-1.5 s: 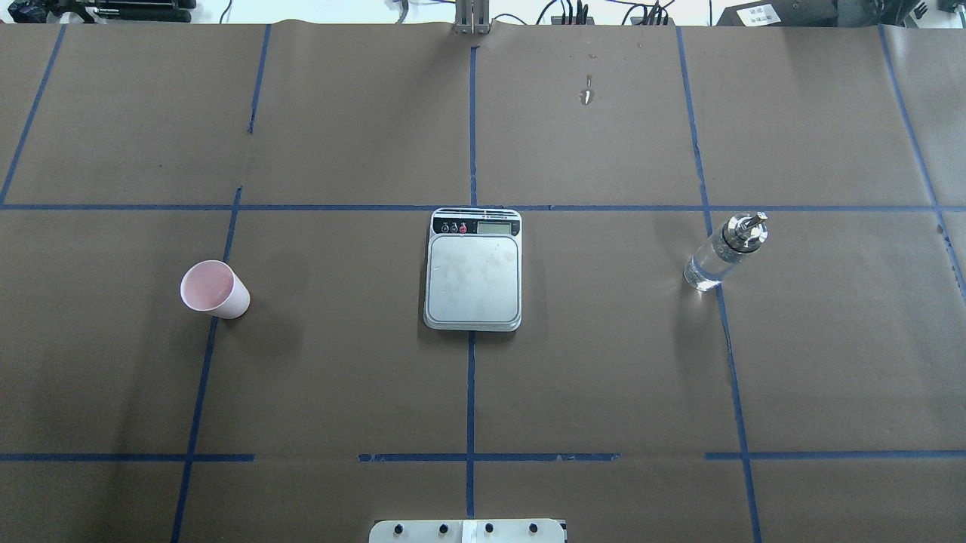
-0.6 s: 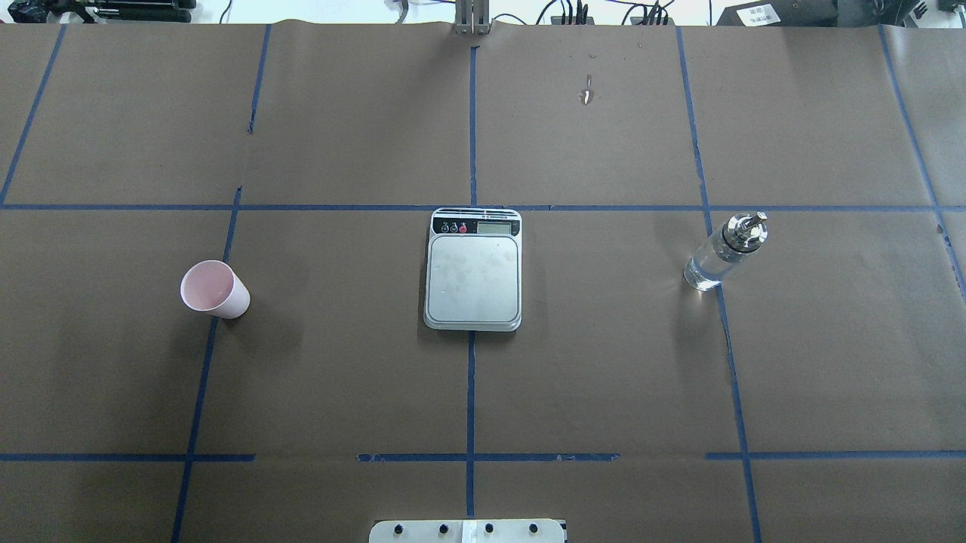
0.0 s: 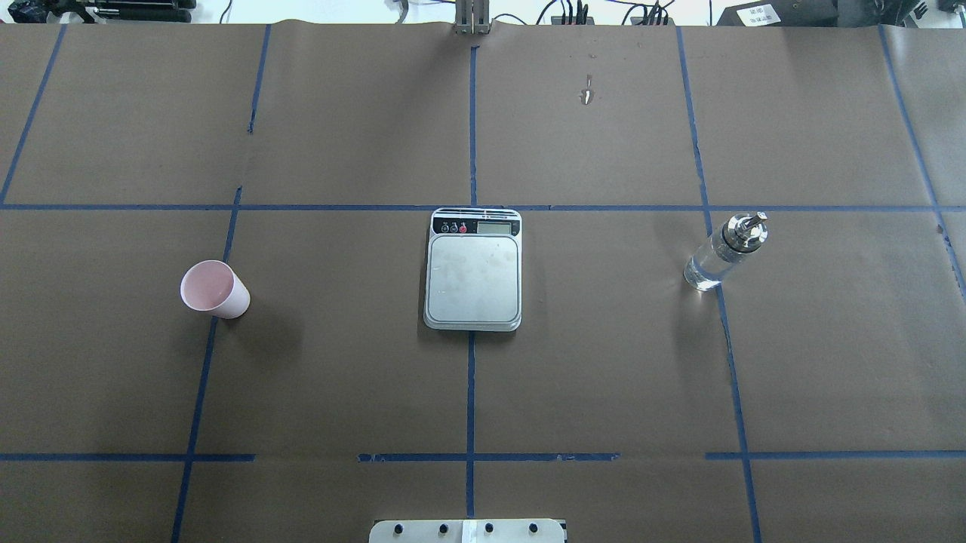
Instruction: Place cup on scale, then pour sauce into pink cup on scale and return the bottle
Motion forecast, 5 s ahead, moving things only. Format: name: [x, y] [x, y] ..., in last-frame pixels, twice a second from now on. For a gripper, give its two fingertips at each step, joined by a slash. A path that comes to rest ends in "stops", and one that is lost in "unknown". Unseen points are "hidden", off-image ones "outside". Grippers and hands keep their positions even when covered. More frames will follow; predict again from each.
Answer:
robot's left gripper: outside outside/[41, 162] [76, 198]/[141, 200] [129, 225]/[189, 222] [143, 250]/[201, 249] [155, 267]/[212, 268] [158, 275]/[215, 276] [162, 282]/[217, 283] [166, 285]/[216, 287] [185, 289]/[203, 289] [183, 295]/[185, 295]

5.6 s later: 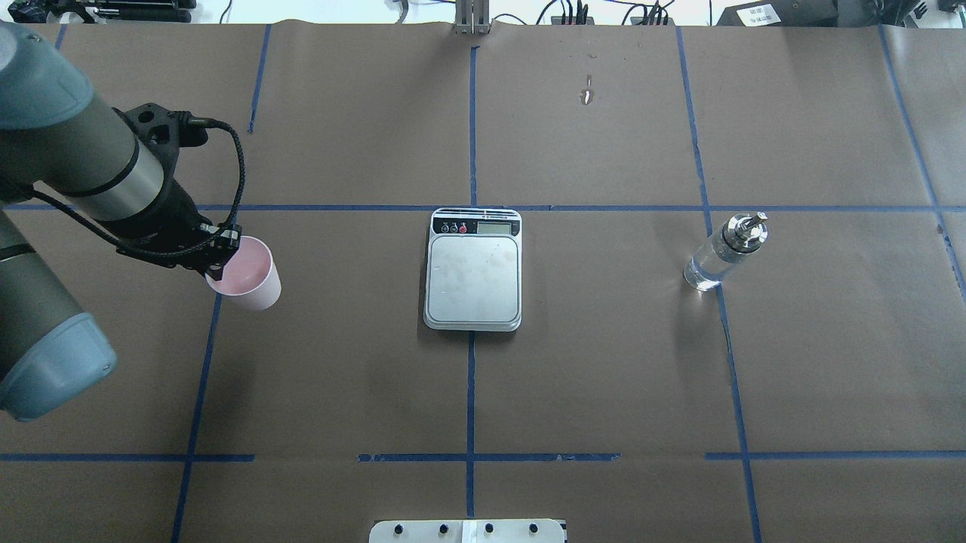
pink cup: [244, 273] [356, 238] [442, 239] [466, 246] [474, 260] [475, 262] stops
robot's left gripper: [217, 274]/[220, 274] [331, 240]/[333, 239] [414, 246]/[416, 246] [441, 253]/[443, 252] [448, 268]/[450, 267] [448, 269]/[450, 269] [452, 268]/[453, 268] [450, 274]/[452, 274] [450, 274]/[455, 272] [433, 265]/[475, 251] [396, 261]/[460, 241]

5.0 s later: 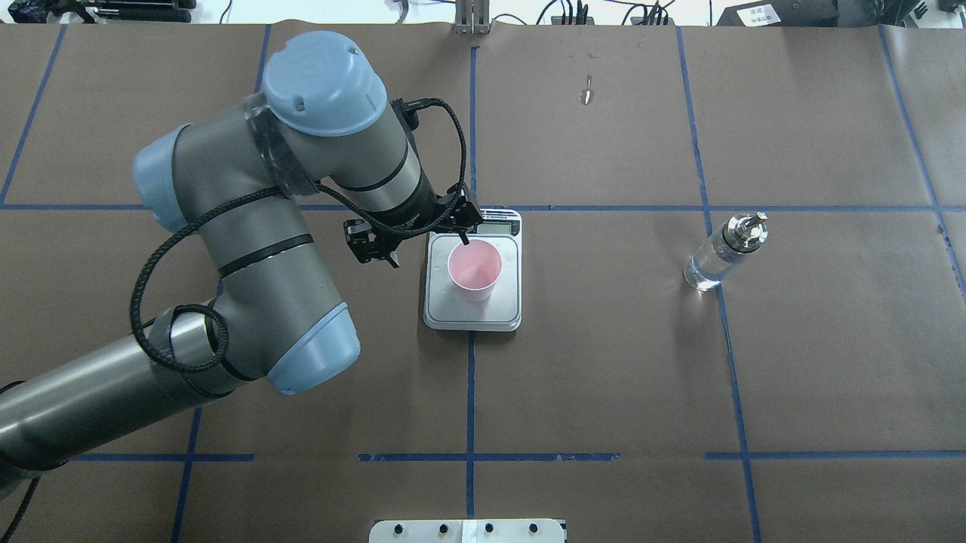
robot's left gripper: [396, 261]/[460, 241] [303, 250]/[375, 237] [170, 217]/[246, 218] [26, 175]/[103, 194] outside outside outside outside outside outside outside
robot's right gripper: outside outside outside outside [849, 239]/[925, 242] [813, 273]/[884, 272] [782, 284]/[853, 282] [748, 298]/[813, 299] [744, 303]/[803, 300] [728, 306]/[787, 299] [710, 304]/[770, 294]

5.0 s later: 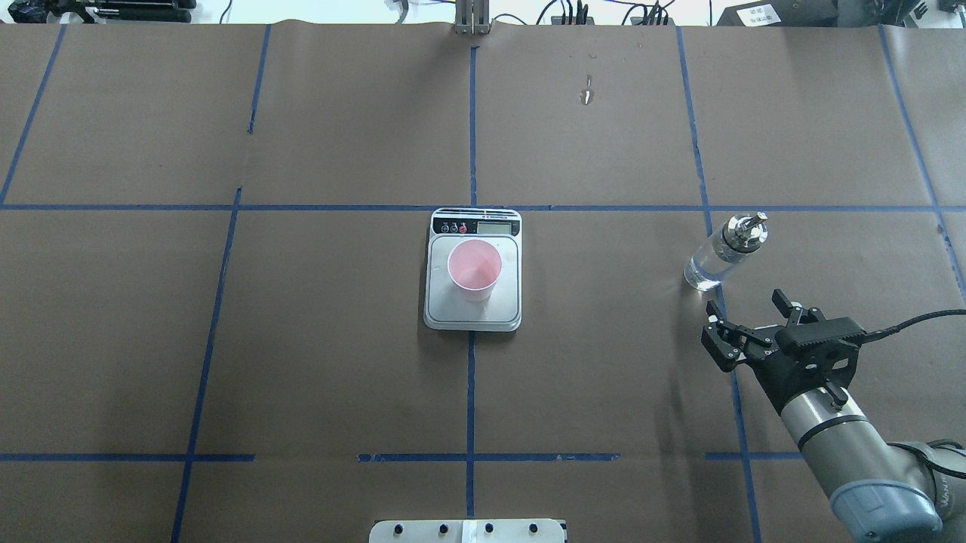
robot's right gripper: [710, 304]/[770, 294] [710, 302]/[770, 292] [715, 290]/[775, 282] [703, 281]/[761, 273] [704, 271]/[763, 265] [702, 265]/[760, 259] [689, 258]/[746, 252] [691, 255]/[748, 249] [692, 252]/[749, 247] [687, 249]/[743, 244] [689, 245]/[742, 240]

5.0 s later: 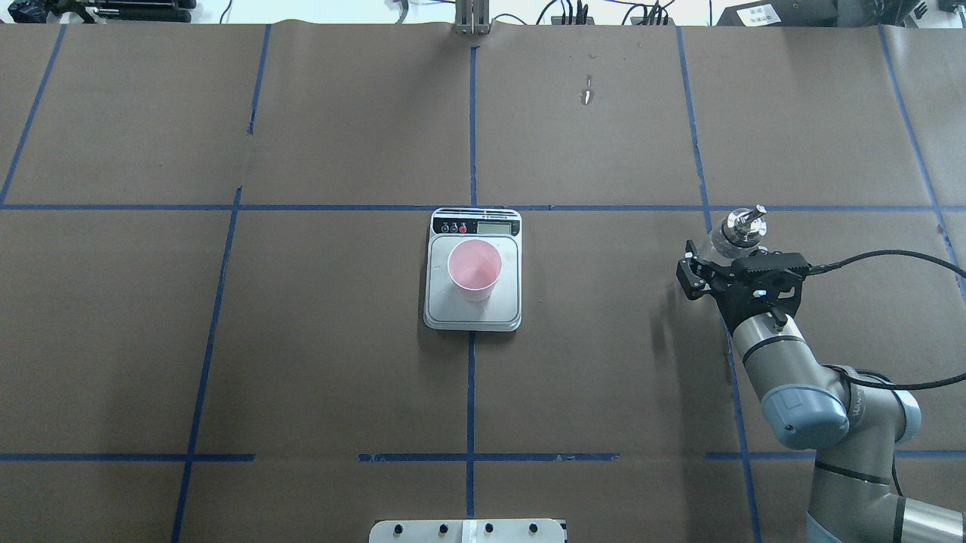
clear bottle with metal spout: [726, 246] [726, 242] [725, 214] [724, 181] [716, 164] [702, 156] [671, 157] [633, 165] [605, 180] [596, 199] [595, 222]
robot's right gripper: [689, 245]/[742, 240] [693, 239]/[732, 235] [687, 216]/[727, 209] [686, 191]/[727, 178] [683, 173]/[725, 154] [677, 163]/[719, 140] [650, 158]/[691, 132] [620, 163]/[657, 135] [597, 181]/[628, 153] [590, 195]/[615, 168] [590, 215]/[611, 191]

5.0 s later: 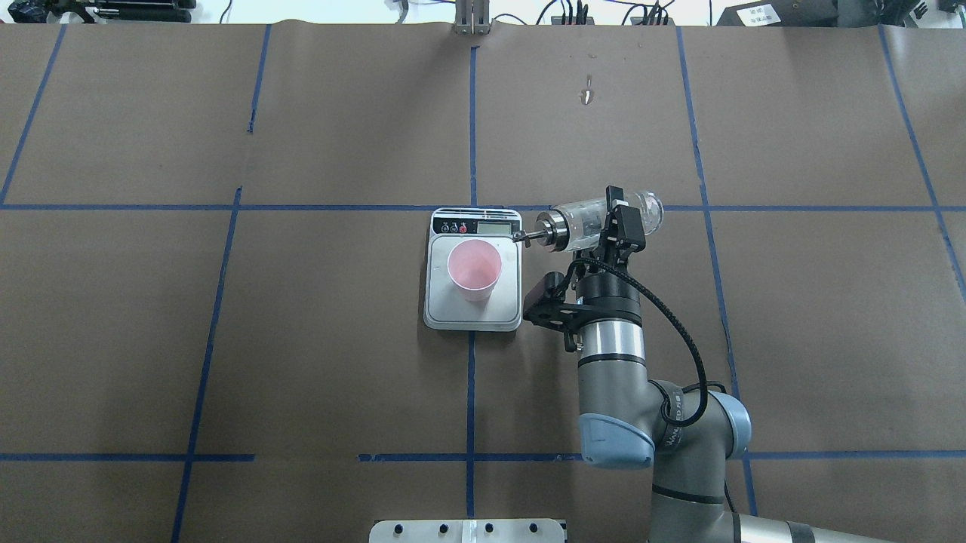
robot's right gripper: [590, 215]/[611, 190] [590, 221]/[608, 198] [577, 218]/[591, 196] [576, 214]/[585, 192] [582, 210]/[586, 188] [584, 208]/[587, 186] stops

